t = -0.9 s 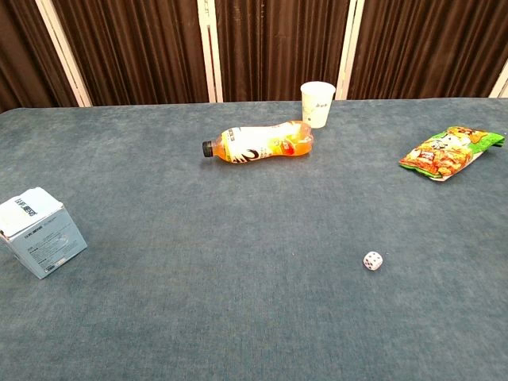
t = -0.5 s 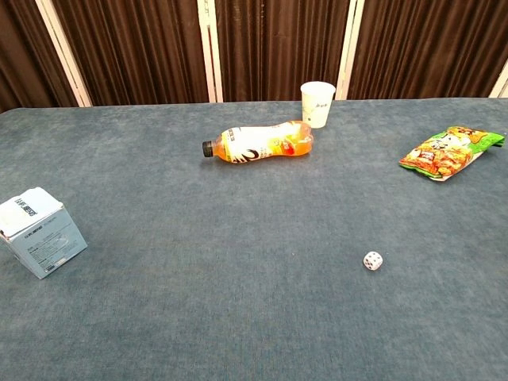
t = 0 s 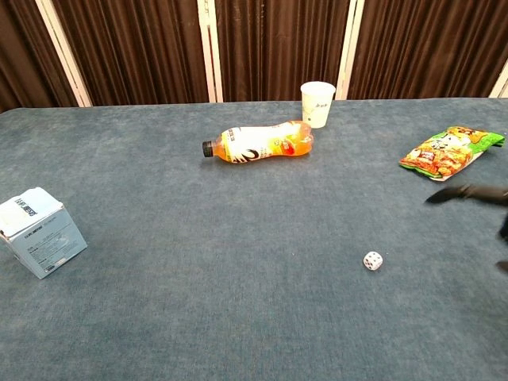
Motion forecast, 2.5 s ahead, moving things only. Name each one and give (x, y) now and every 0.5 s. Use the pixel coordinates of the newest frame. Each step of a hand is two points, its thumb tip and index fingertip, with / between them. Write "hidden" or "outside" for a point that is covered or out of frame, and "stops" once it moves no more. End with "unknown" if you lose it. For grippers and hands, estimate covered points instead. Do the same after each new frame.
right hand: (497, 265)/(427, 201) (462, 286)/(396, 233) (440, 298)/(377, 251) (437, 300)/(376, 254) (441, 297)/(381, 252) (444, 288)/(386, 245)

